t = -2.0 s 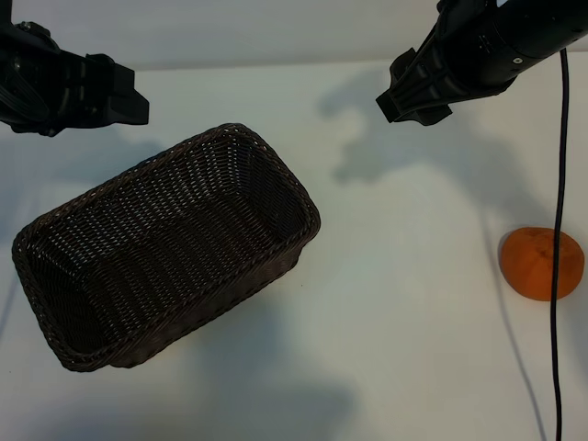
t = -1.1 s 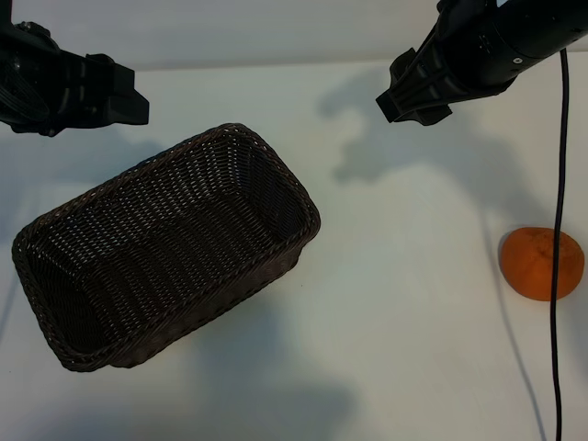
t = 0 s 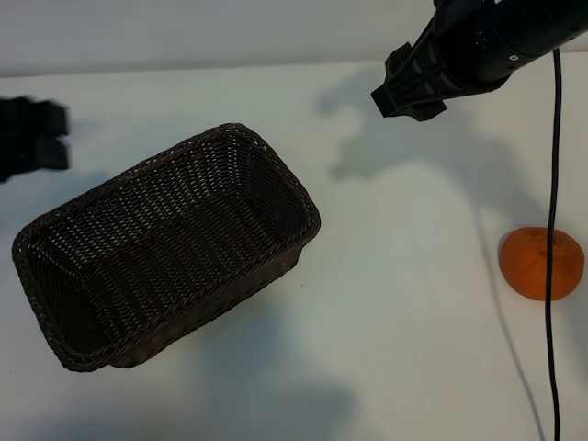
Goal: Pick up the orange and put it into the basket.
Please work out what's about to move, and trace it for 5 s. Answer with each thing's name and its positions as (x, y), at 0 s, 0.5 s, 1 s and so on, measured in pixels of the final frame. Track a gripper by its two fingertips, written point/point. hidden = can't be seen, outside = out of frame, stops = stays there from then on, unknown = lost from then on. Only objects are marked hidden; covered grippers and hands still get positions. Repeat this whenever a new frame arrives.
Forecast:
dark brown wicker basket: (166, 248) (166, 248) (166, 248) (167, 248) (175, 251) (195, 267) (182, 289) (190, 281) (226, 234) (262, 187) (293, 143)
robot's left gripper: (7, 167)/(62, 157) outside outside/(26, 287) (33, 308)/(79, 285) (70, 318)/(111, 296) (82, 308)/(114, 292) (80, 288)/(111, 272) (67, 248)/(95, 232) (74, 212)/(100, 194) (118, 149)/(141, 130) (190, 145)/(210, 125)
robot's right gripper: (388, 104)/(434, 78) (388, 105)/(434, 78) (388, 105)/(435, 79) (389, 106)/(435, 79) (391, 110)/(436, 83) (391, 111)/(437, 85) stops

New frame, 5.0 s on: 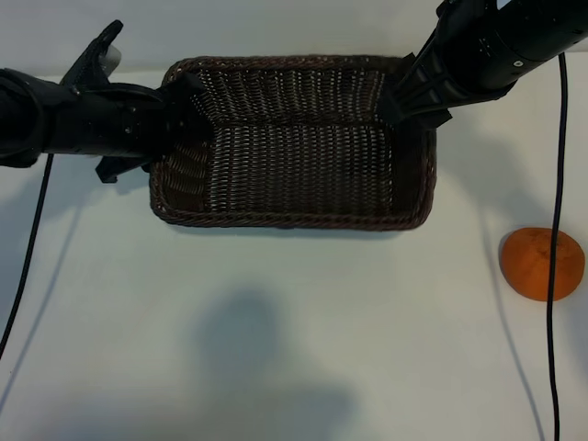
dark brown wicker basket: (293, 143) (317, 167) (319, 173) (328, 178) (336, 175) (347, 171) (353, 178) (350, 183) stops
robot's left gripper: (190, 145)/(210, 125) (216, 165)/(237, 147) (218, 170)/(239, 151) (220, 176)/(251, 147) (218, 154)/(248, 124) (224, 141)/(253, 111) (215, 163)/(246, 137) (208, 177)/(241, 153) (176, 158)/(214, 136) (129, 136)/(174, 125) (80, 135)/(129, 133)
robot's right gripper: (393, 115)/(439, 88) (394, 117)/(440, 91) (396, 121)/(441, 94) (397, 124)/(443, 97) (398, 125)/(443, 98) (399, 127)/(444, 100) (401, 131)/(446, 104) (401, 131)/(446, 104) (402, 134)/(447, 107) (401, 135)/(446, 108) (462, 144)/(510, 112)

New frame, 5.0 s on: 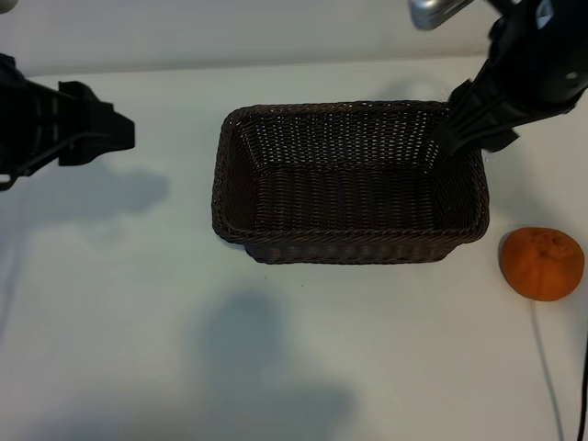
orange: (542, 264) (542, 264) (542, 264) (542, 264) (542, 264) (542, 264) (542, 264) (542, 264) (544, 266) (554, 251) (544, 204)
robot's left gripper: (77, 137)/(127, 135) (55, 146)/(107, 148) (54, 138)/(106, 140) (68, 118)/(118, 115) (94, 133)/(142, 129) stops
robot's right gripper: (465, 141)/(513, 108) (538, 103)/outside (562, 204)/outside (538, 210)/outside (521, 225)/(571, 214) (533, 225)/(584, 218) (534, 244)/(584, 239) (529, 248)/(562, 246) (542, 260)/(549, 260) (549, 237)/(556, 236) (575, 162)/(582, 161)

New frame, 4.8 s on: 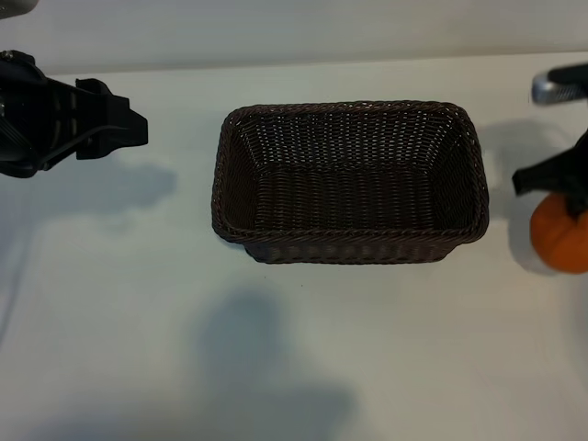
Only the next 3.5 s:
orange: (570, 232) (506, 164) (424, 166) (368, 174) (376, 196) (382, 212) stops
robot's right gripper: (571, 207)/(578, 206) (509, 139)/(516, 138) (378, 151)/(383, 149) (355, 153)/(366, 150) (352, 146)/(398, 131) (403, 136)/(447, 116) (416, 170)/(459, 149) (410, 167)/(454, 148)

